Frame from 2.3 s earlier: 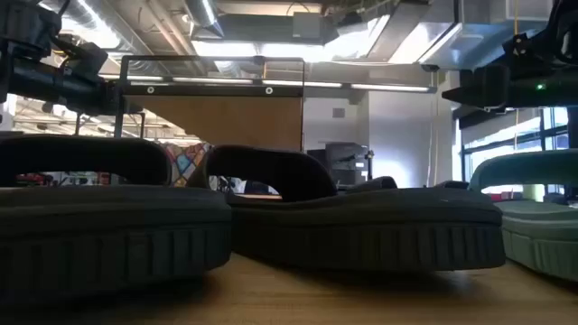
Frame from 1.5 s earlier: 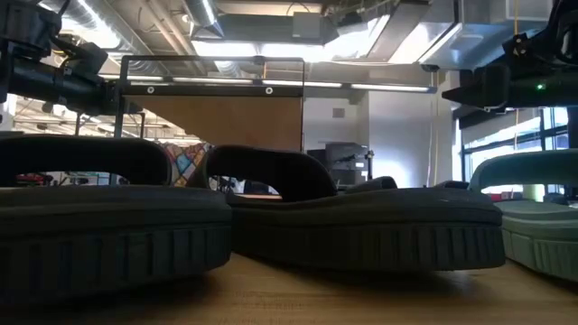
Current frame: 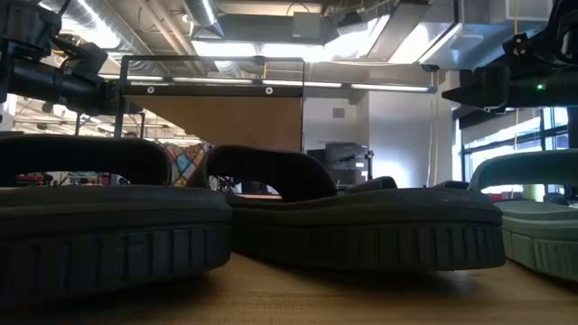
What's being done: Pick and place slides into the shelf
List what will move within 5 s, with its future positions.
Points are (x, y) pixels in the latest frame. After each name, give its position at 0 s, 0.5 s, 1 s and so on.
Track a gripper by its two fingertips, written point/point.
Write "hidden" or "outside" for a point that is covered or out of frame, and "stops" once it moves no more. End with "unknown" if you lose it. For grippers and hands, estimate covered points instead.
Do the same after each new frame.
robot's right gripper: (442, 96)/(443, 96) (442, 96)/(443, 96) (442, 96)/(443, 96) (442, 96)/(443, 96) (442, 96)/(443, 96) (442, 96)/(443, 96) (442, 95)/(443, 96) (442, 94)/(443, 95) (440, 82)/(445, 88) (433, 31)/(433, 36) (414, 45)/(409, 57)

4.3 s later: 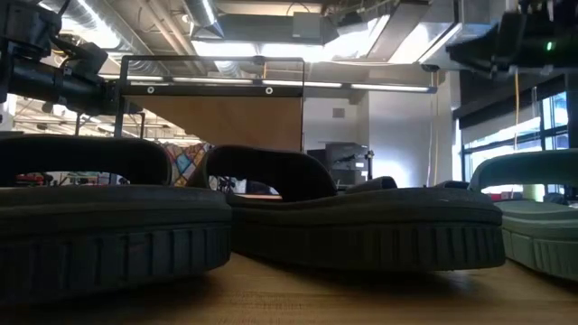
robot's right gripper: (444, 47)/(447, 54) (413, 29)/(407, 38) (438, 67)/(440, 83) (515, 35)/(514, 63) (490, 18)/(492, 58) (477, 3)/(497, 59) outside/(576, 33) outside outside outside outside

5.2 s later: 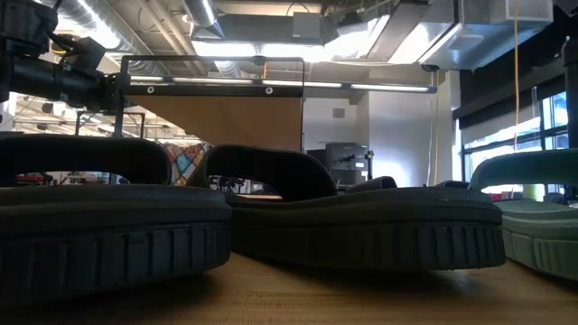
green slide sandal: hidden hidden hidden hidden hidden hidden (571, 135) hidden hidden (318, 11) (299, 27)
green slide sandal: (545, 215) (545, 215) (545, 215) (545, 215) (545, 215) (541, 215) (522, 216) stops
robot's right gripper: outside outside outside outside outside outside outside (416, 18)/(416, 18) outside outside (275, 25)/(275, 25)

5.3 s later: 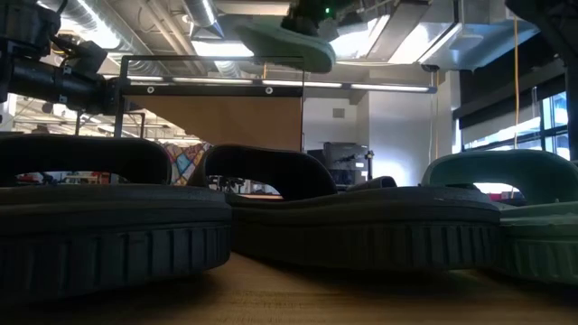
green slide sandal: (280, 42) (280, 83) (279, 85) (277, 86) (274, 103) (269, 125) stops
robot's right gripper: (271, 37)/(271, 37) (271, 74)/(271, 73) (265, 73)/(265, 72) (263, 72)/(263, 71) (254, 79)/(254, 79) (248, 104)/(248, 103) (249, 106)/(248, 103) (249, 106)/(248, 103) (249, 109)/(248, 102) (250, 112)/(247, 99) (250, 114)/(245, 98)

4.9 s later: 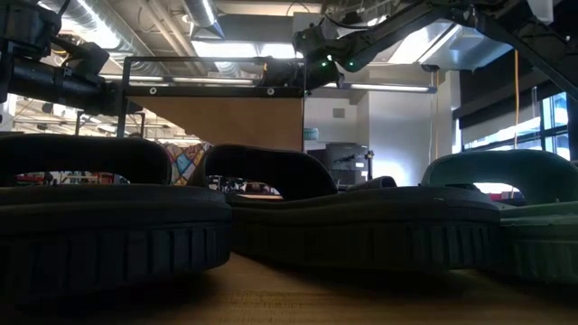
robot's right gripper: (251, 114)/(246, 98) (249, 114)/(244, 98) (262, 112)/(256, 96) (288, 90)/(282, 83) (319, 82)/(311, 82) (369, 22)/(361, 28) outside/(393, 11) (470, 68)/(455, 71) (512, 147)/(488, 124) (532, 200)/(508, 165) (531, 213)/(505, 177)

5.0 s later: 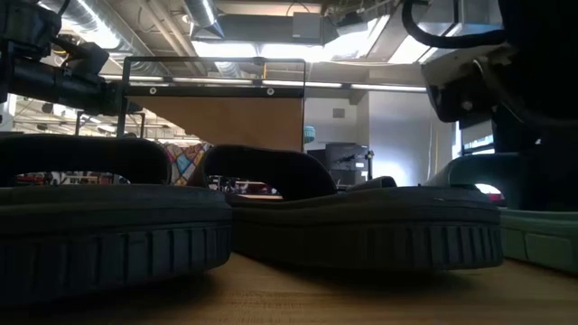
green slide sandal: (522, 217) (521, 214) (519, 203) (508, 121) (379, 22) (320, 6) (288, 27) (266, 42) (258, 45) (254, 87) (255, 100)
robot's right gripper: (531, 213)/(505, 177) (471, 202)/(453, 168) (457, 191)/(450, 179) (453, 144)/(453, 143) outside outside (258, 29)/(258, 29) (240, 38)/(239, 37) (230, 30)/(230, 29) (222, 74)/(222, 73) (221, 94)/(220, 93)

